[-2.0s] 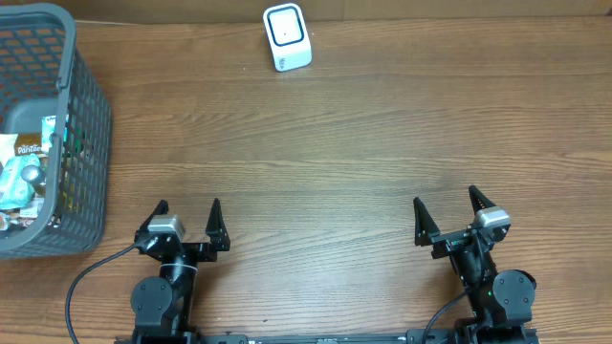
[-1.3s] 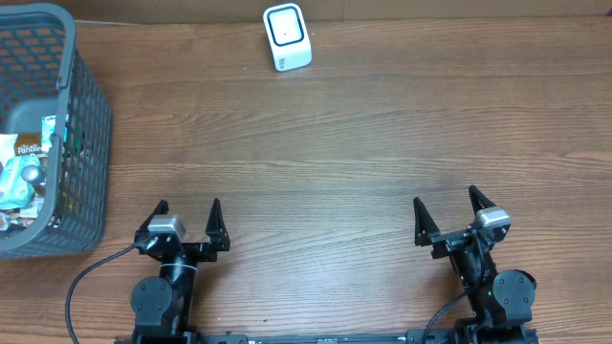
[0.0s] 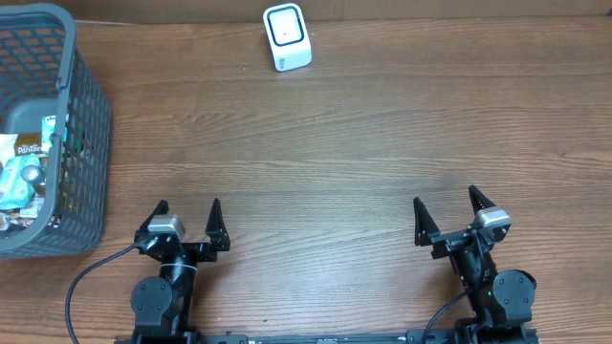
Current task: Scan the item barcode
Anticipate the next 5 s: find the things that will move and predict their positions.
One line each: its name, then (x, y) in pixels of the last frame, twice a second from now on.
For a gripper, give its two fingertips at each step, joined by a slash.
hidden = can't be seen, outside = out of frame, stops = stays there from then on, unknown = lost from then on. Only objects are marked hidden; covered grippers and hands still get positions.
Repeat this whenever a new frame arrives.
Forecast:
robot's left gripper: (168, 202)/(216, 200) (168, 202)/(216, 200) (168, 202)/(216, 200) (168, 202)/(216, 200) (168, 197)/(217, 197) (108, 186)/(180, 193) (79, 67)/(159, 66) (1, 98)/(73, 71) outside/(18, 98) outside/(38, 148) (18, 193)/(59, 159)

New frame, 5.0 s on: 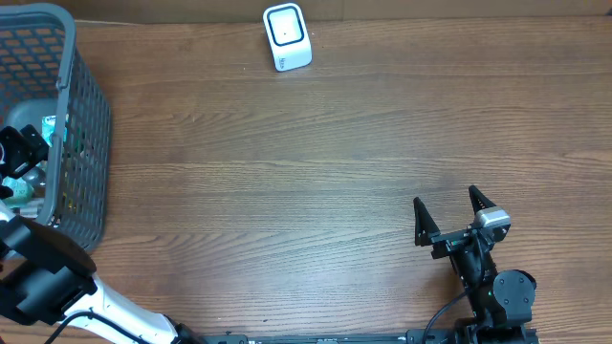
yellow bottle with silver cap: (46, 176) (46, 176) (43, 174) (30, 167) hidden hidden hidden (324, 122) (375, 156) (391, 168) (396, 169)
robot's left gripper: (18, 193)/(59, 159) (40, 196)/(68, 172) (47, 187)/(64, 172) (29, 169)/(44, 156) outside (71, 52)/(91, 41) (225, 72)/(245, 70) (329, 107)/(346, 107) (372, 142)/(388, 144) (386, 150)/(401, 152) (395, 153)/(410, 156)

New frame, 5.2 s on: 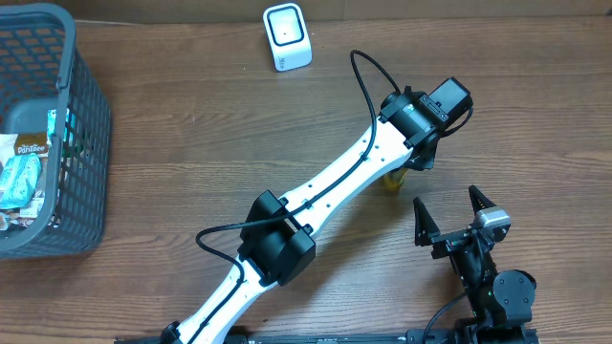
robot's left gripper: (395, 154)/(411, 156) (382, 154)/(419, 160) (373, 78)/(423, 86) (48, 29)/(108, 1) outside/(15, 82) (10, 152)/(56, 120) (42, 147)/(84, 122) (62, 156)/(98, 135) (67, 154)/(99, 137) (74, 154)/(96, 142) (22, 106)/(49, 91)

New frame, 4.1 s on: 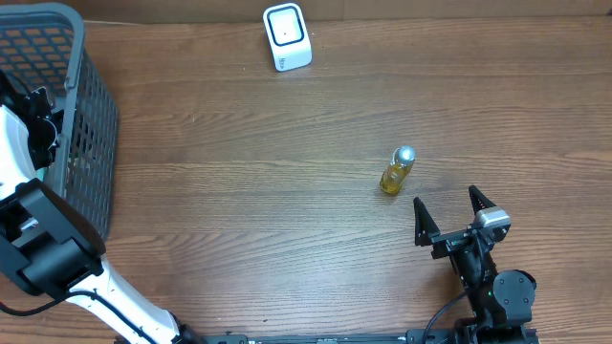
white jar with green lid: hidden hidden hidden hidden hidden (312, 163) (352, 179) stops
robot's left gripper: (66, 155)/(99, 137) (73, 154)/(96, 141) outside/(22, 66) (41, 59)/(80, 45) (227, 117)/(259, 118) (298, 157)/(326, 160) (342, 177)/(369, 180) (336, 179)/(373, 184) (332, 158)/(372, 165) (330, 166)/(357, 171) (329, 169)/(357, 174)

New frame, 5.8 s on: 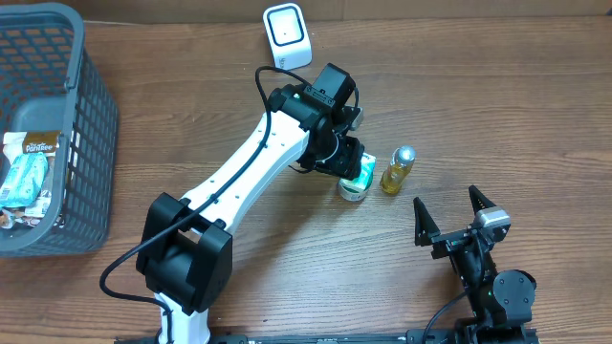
small teal tissue packet: (359, 172) (359, 171) (356, 162) (330, 132) hidden hidden (295, 174) (299, 179) (298, 184) (296, 186) (288, 187)
robot's left gripper: (332, 168)/(358, 174) (339, 176)/(355, 180) (348, 168)/(350, 168) (320, 133)/(322, 133) (273, 158)/(274, 158) (280, 184)/(282, 184) (283, 189)/(284, 189) (291, 189)/(292, 190) (291, 196)/(292, 196) (288, 195)/(298, 201) (288, 196)/(296, 201)

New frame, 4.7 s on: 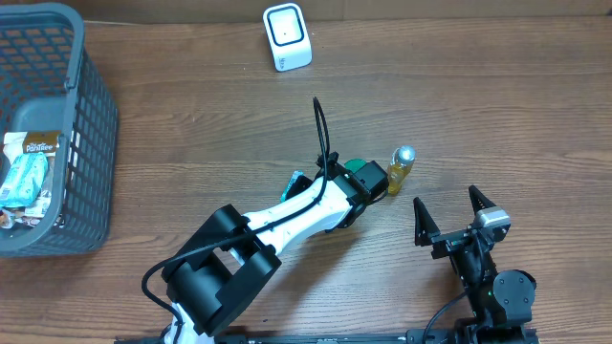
small teal tissue packet: (295, 187) (284, 187) (284, 187) (286, 188) (288, 188) (287, 188) (290, 188) (299, 178) (301, 176) (299, 182) (298, 180)
robot's left gripper: (289, 195)/(298, 200) (300, 197)/(309, 202) (293, 170)/(308, 175) (271, 189)/(285, 190) (275, 192)/(289, 193) (281, 195)/(281, 195) (277, 193)/(277, 193) (305, 187)/(305, 187) (293, 183)/(293, 183) (291, 192)/(291, 192) (296, 189)/(298, 191)

